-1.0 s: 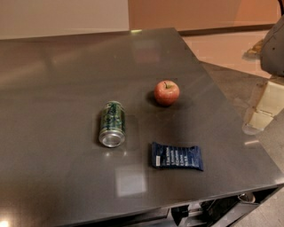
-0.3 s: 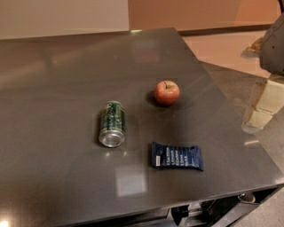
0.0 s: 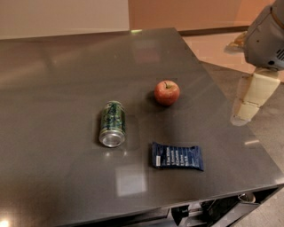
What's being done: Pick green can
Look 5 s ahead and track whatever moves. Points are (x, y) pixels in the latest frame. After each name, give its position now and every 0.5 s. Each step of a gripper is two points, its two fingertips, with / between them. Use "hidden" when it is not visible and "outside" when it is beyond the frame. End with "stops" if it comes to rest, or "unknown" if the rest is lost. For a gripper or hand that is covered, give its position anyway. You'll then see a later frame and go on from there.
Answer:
green can: (113, 124) (113, 124) (113, 124) (113, 124) (113, 124) (113, 124) (113, 124) (113, 124) (111, 124) (107, 119) (106, 106)
robot gripper: (225, 50)/(236, 124) (190, 47)/(210, 116) (157, 49)/(189, 114) (126, 56)/(170, 116) (99, 69)/(155, 119) (89, 84)/(152, 121) (83, 102)/(150, 124) (82, 112)/(142, 126) (94, 123)/(126, 129) (93, 120)/(122, 125) (91, 107)/(122, 112)

